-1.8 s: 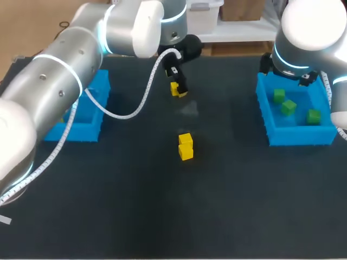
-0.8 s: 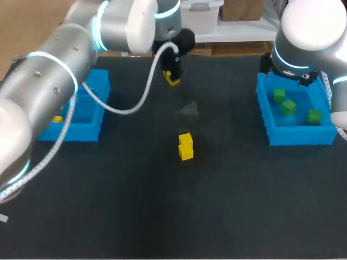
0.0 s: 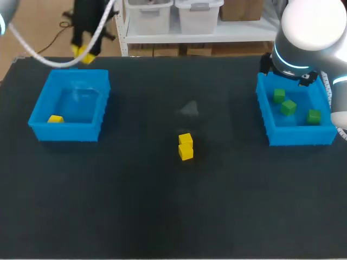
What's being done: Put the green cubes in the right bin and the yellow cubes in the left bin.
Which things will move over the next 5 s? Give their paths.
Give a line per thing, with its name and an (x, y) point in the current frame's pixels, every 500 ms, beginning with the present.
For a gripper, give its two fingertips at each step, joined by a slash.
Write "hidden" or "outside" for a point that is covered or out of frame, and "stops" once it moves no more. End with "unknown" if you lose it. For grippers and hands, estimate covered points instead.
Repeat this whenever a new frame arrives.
yellow cube: (84, 53) (81, 79) (77, 105) (75, 121) stops
robot's left gripper: (78, 56)/(88, 61) (59, 83)/(75, 90) (118, 46)/(141, 63) (166, 78)/(178, 98) (180, 82)/(183, 104) (187, 92)/(195, 111) (192, 100)/(205, 116) (191, 98)/(205, 113) (189, 110)/(204, 124) (183, 125)/(200, 140) (175, 126)/(195, 142)

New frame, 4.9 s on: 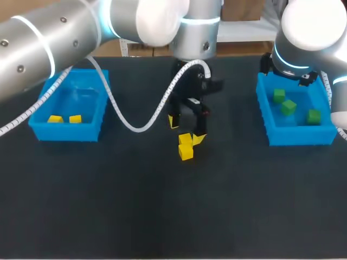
yellow cube: (185, 141) (185, 141) (185, 141) (185, 141) (185, 141) (185, 141) (183, 139) (179, 136) (163, 118) (127, 112) (93, 106)
robot's left gripper: (175, 127)/(195, 142) (174, 127)/(195, 145) (177, 127)/(198, 145) (177, 127)/(197, 145) (173, 127)/(195, 146) (173, 126)/(195, 145) (172, 126)/(190, 141) (177, 131)/(185, 138) (166, 110)/(174, 117) (125, 101)/(135, 108) (90, 107)/(101, 112)

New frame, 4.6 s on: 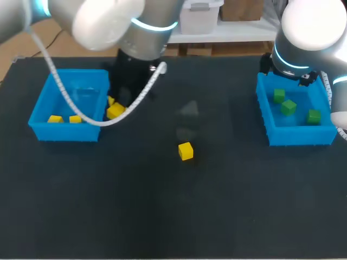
yellow cube: (116, 112) (84, 103) (60, 95) (69, 92) (74, 92) stops
robot's left gripper: (115, 104)/(125, 111) (80, 105)/(92, 110) (52, 84)/(63, 89) (57, 75)/(75, 84) (97, 65)/(123, 80) (144, 86)/(164, 105) (167, 110)/(187, 130) (175, 122)/(193, 143) (182, 127)/(198, 147) (180, 134)/(195, 155) (179, 137)/(194, 159)

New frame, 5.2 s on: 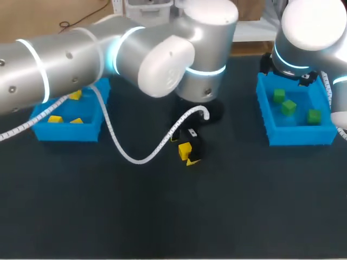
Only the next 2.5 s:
yellow cube: (186, 151) (184, 148) (165, 116) (117, 88) (88, 83) (92, 100)
robot's left gripper: (175, 140)/(189, 162) (180, 144)/(187, 153) (164, 109)/(172, 116) (110, 86)/(119, 92) (81, 81)/(90, 85) (79, 83)/(90, 87)

